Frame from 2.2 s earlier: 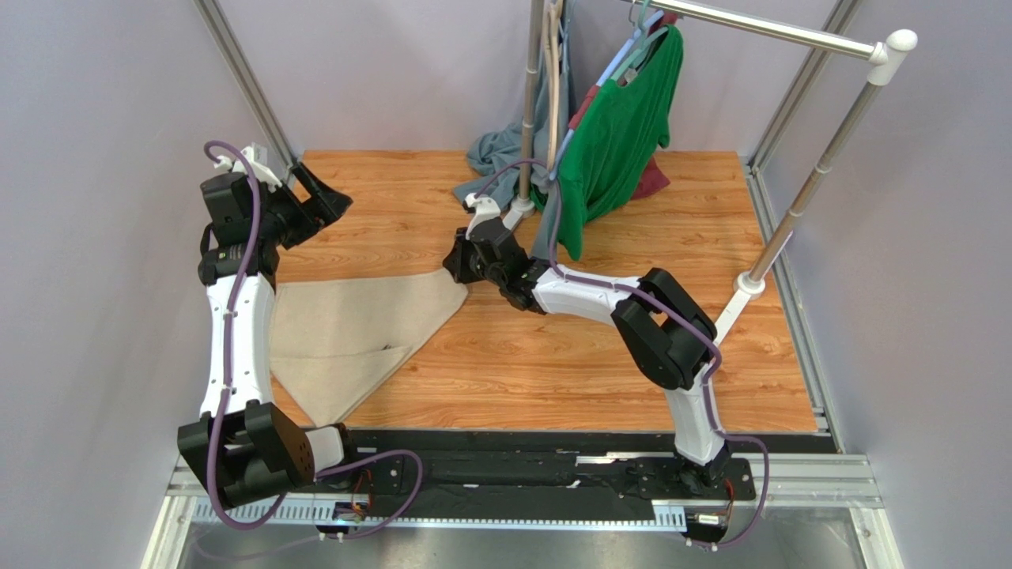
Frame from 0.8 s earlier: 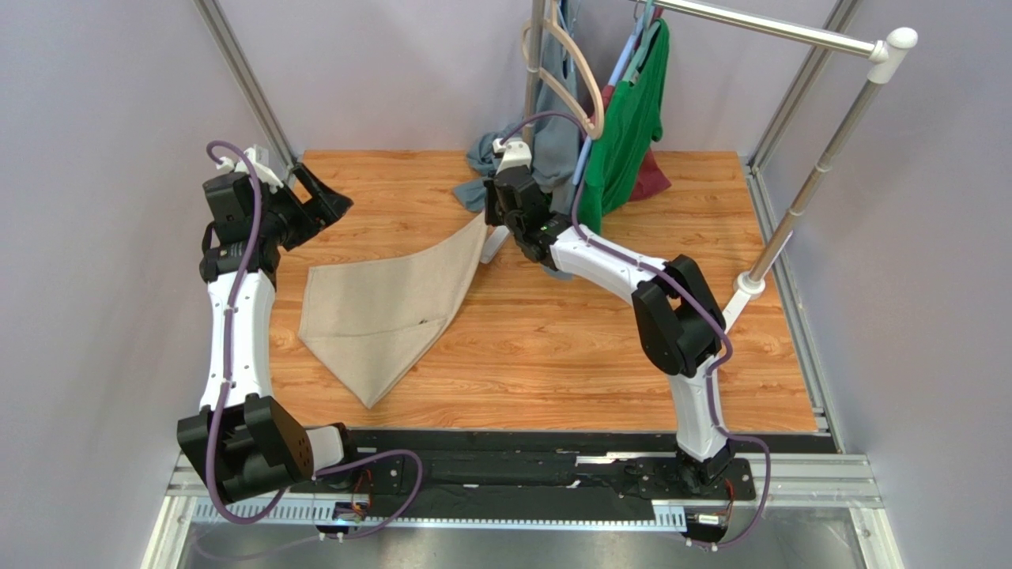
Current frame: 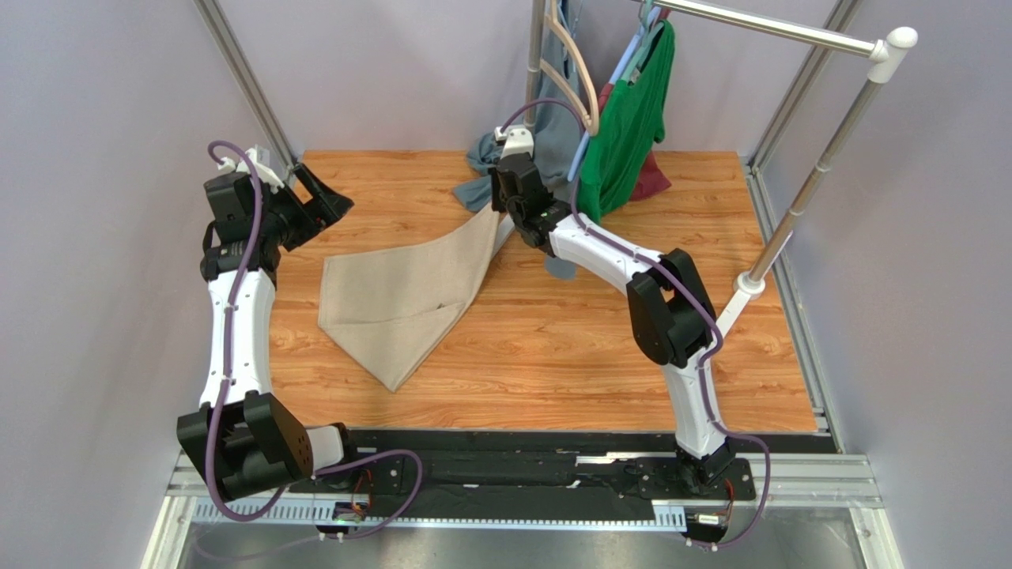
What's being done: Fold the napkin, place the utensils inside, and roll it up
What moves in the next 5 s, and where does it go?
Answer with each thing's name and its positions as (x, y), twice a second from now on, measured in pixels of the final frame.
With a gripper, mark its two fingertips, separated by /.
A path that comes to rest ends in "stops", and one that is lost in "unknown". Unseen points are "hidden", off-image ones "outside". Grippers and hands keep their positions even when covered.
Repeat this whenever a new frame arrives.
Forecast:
beige cloth napkin: (403, 297) (402, 299) (398, 302) (393, 304) (390, 306) (384, 310) stops
green T-shirt: (626, 122) (623, 130) (611, 148) stops
robot's left gripper: (318, 222)/(349, 201) (319, 222)/(349, 201) (320, 222)/(350, 201) (320, 221)/(350, 201) (320, 221)/(350, 201) (320, 221)/(350, 201) (320, 221)/(350, 201) (320, 221)/(350, 201) (315, 234)/(347, 211) (312, 258)/(344, 234) (315, 256)/(346, 233)
robot's right gripper: (502, 184)/(503, 184) (476, 231)/(476, 231) (429, 251)/(429, 251) (400, 269)/(400, 269) (383, 279)/(383, 279) (366, 319)/(367, 318) (378, 346)/(378, 346) (370, 366)/(381, 357) (413, 293)/(435, 277) (439, 296)/(456, 283) (444, 300)/(449, 297)

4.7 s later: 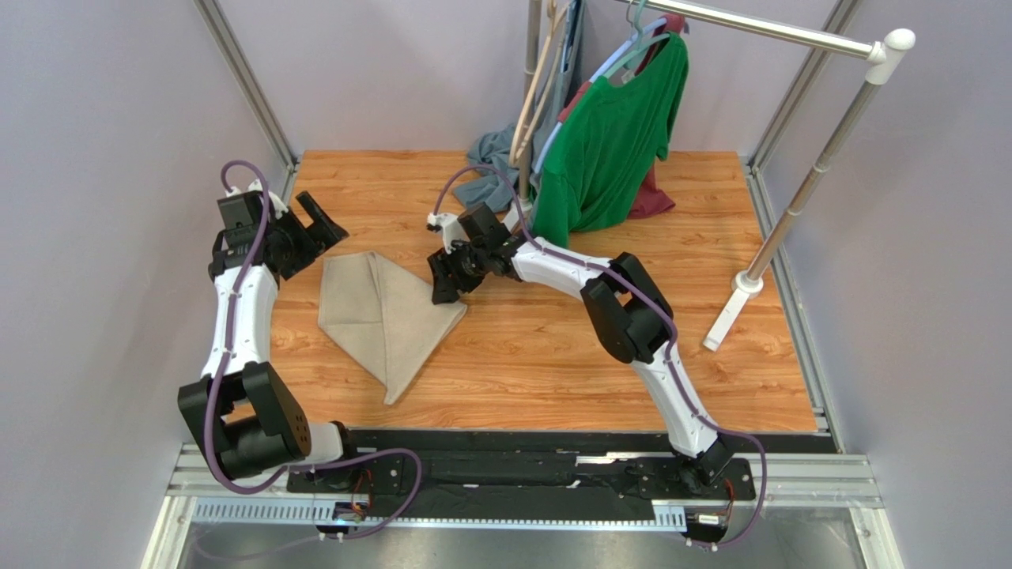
beige cloth napkin: (384, 316) (389, 313) (439, 310) (446, 316) stops
robot's left gripper: (313, 257)/(344, 233) (316, 256)/(347, 233) (348, 257)/(380, 239) (375, 326)/(408, 311) (386, 369)/(414, 355) (393, 391)/(408, 380) (394, 402)/(410, 389) (400, 393)/(408, 386) (399, 399)/(412, 390) (405, 388)/(407, 387) (407, 383)/(407, 383)
robot's right gripper: (436, 300)/(450, 288) (453, 299)/(453, 299) (500, 315)/(500, 315) (508, 340)/(509, 340) (508, 326)/(528, 326) (535, 305)/(555, 306) (535, 310)/(555, 311) (535, 309)/(554, 310) (530, 315)/(549, 315) stops

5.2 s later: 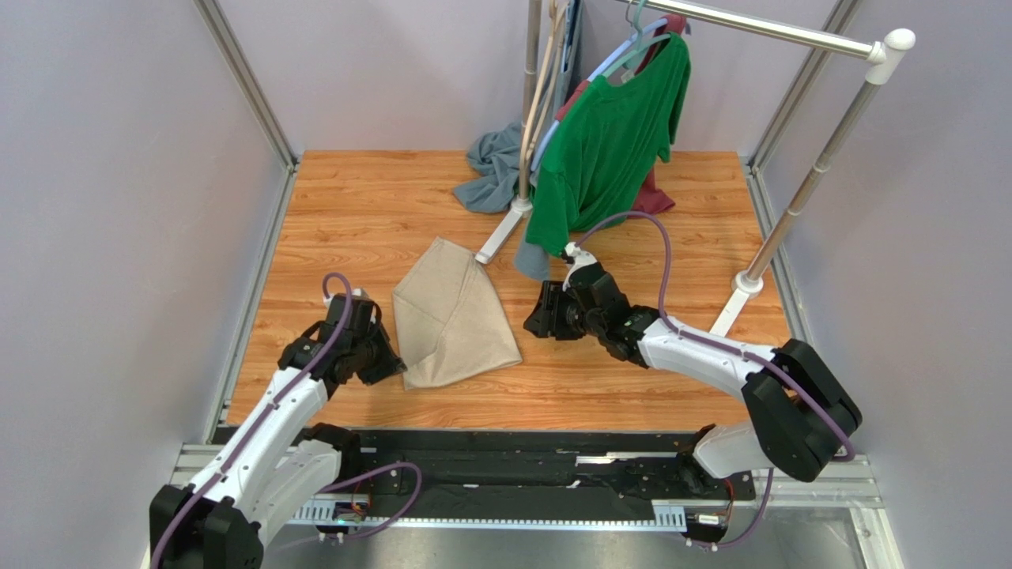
robot's left gripper: (404, 367)/(404, 367) (396, 352)/(396, 352) (394, 367)/(394, 367) (396, 369)/(396, 369) (397, 369)/(397, 369) (398, 370)/(398, 370) (394, 372)/(400, 368) (362, 360)/(393, 340) (343, 348)/(374, 321) (342, 330)/(373, 305) (342, 325)/(373, 301)
robot's right gripper: (525, 325)/(543, 325) (518, 331)/(536, 331) (459, 379)/(471, 362) (422, 404)/(430, 380) (421, 399)/(427, 377) (418, 383)/(423, 366) (419, 372)/(419, 371) (419, 353)/(419, 353) (439, 335)/(439, 335) (464, 302)/(464, 302) (499, 270)/(499, 269)

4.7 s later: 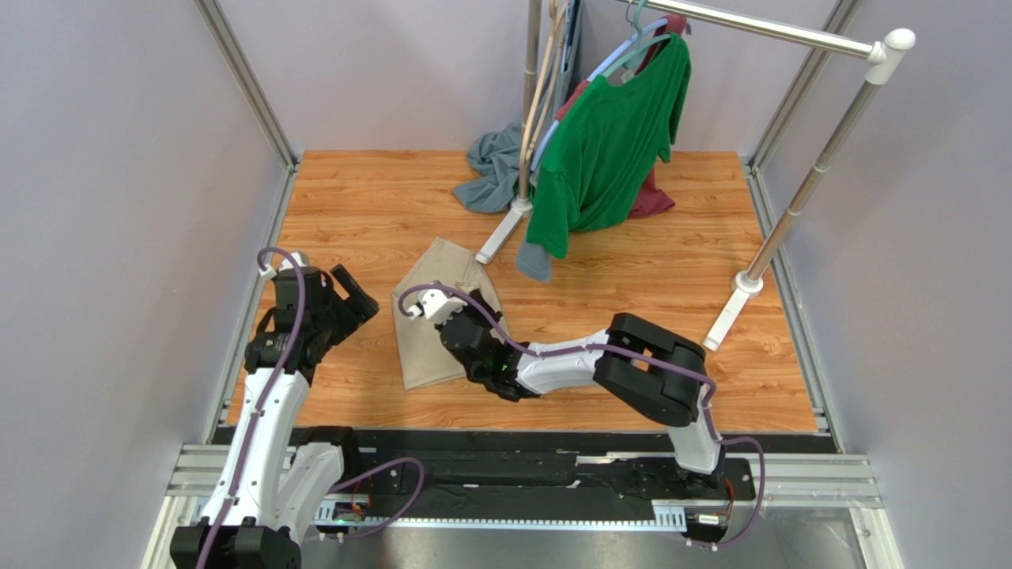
robot's left gripper: (342, 327)/(373, 302) (341, 323)/(373, 299) (343, 320)/(376, 298) (343, 319)/(375, 296) (345, 319)/(377, 296) (351, 336)/(382, 311) (360, 356)/(388, 329) (371, 343)/(394, 321) (383, 331)/(403, 311) (376, 316)/(399, 294) (386, 325)/(413, 309)
robot's right gripper: (477, 292)/(477, 291) (503, 272)/(503, 272) (462, 296)/(462, 296) (450, 294)/(451, 294) (445, 328)/(445, 327) (437, 354)/(459, 331) (468, 339)/(492, 316) (488, 322)/(510, 311) (500, 338)/(518, 333) (496, 344)/(507, 342) (476, 373)/(498, 369)

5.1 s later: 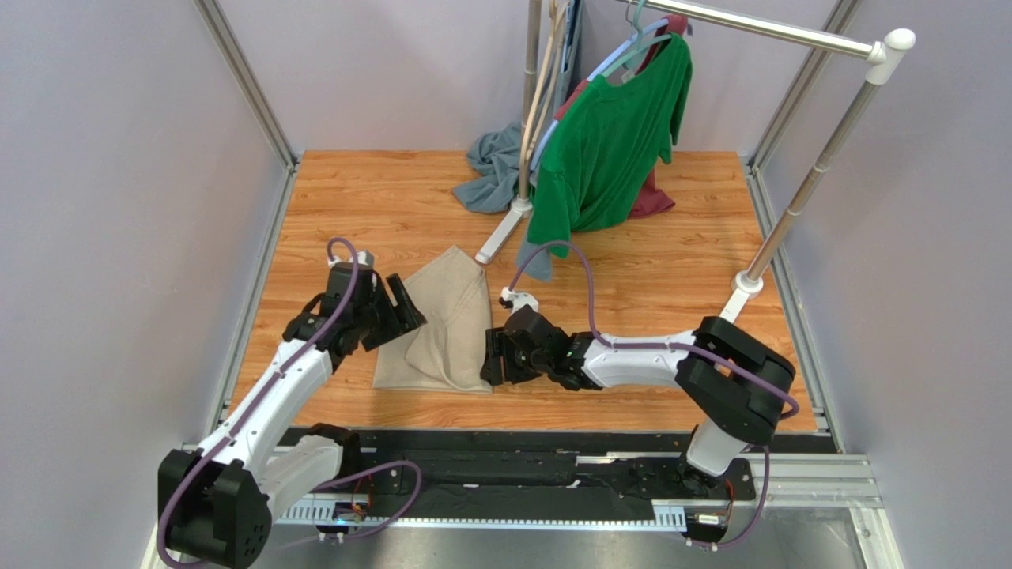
beige cloth napkin: (440, 327) (440, 327) (440, 327) (440, 327) (440, 327) (456, 327) (469, 327) (459, 327) (448, 327) stops
robot's left gripper: (394, 333)/(422, 319) (415, 329)/(442, 320) (421, 331)/(441, 326) (434, 323)/(434, 323) (471, 301)/(471, 301) (541, 301)/(541, 301) (575, 312)/(575, 312) (521, 312)/(521, 312) (430, 333)/(430, 333) (396, 339)/(396, 339) (387, 347)/(387, 347)
robot's right gripper: (482, 374)/(505, 369) (508, 373)/(533, 369) (512, 371)/(537, 368) (512, 371)/(537, 368) (525, 367)/(551, 364) (571, 347)/(600, 348) (588, 348)/(617, 351) (590, 346)/(619, 349) (585, 345)/(614, 348) (581, 346)/(610, 349) (577, 348)/(605, 350)

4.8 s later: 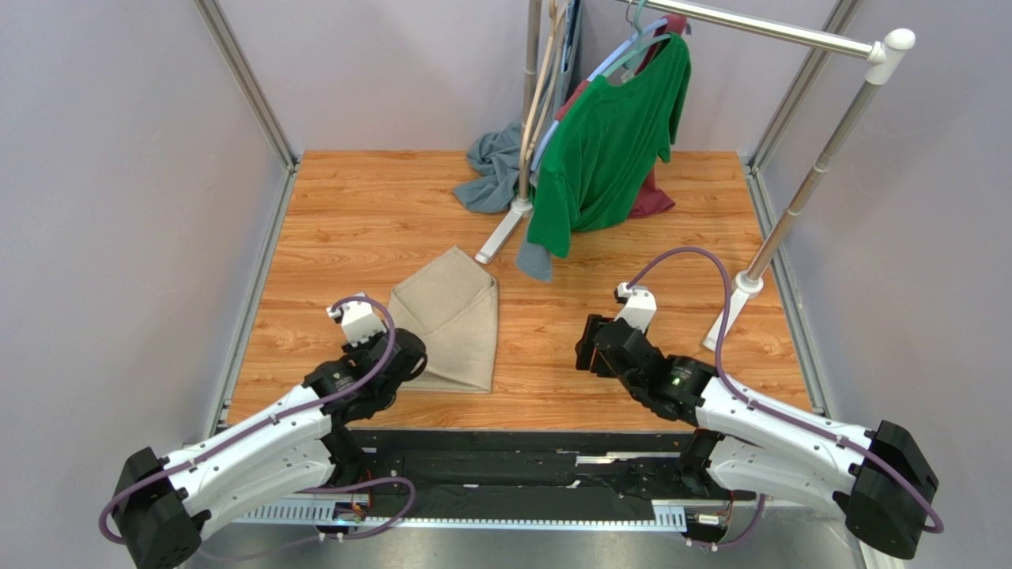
robot's left gripper: (388, 345)/(388, 345) (355, 367)/(392, 346) (363, 347)/(398, 328) (380, 367)/(413, 349) (384, 373)/(414, 355) (370, 340)/(406, 319) (354, 318)/(385, 295) (361, 312)/(390, 289) stops
robot's right gripper: (578, 348)/(606, 350) (576, 350)/(604, 352) (548, 366)/(573, 365) (519, 367)/(543, 365) (516, 371)/(540, 368) (484, 384)/(505, 360) (434, 402)/(441, 374) (434, 402)/(437, 376) (431, 400)/(433, 374) (429, 391)/(432, 368) (432, 383)/(432, 378)

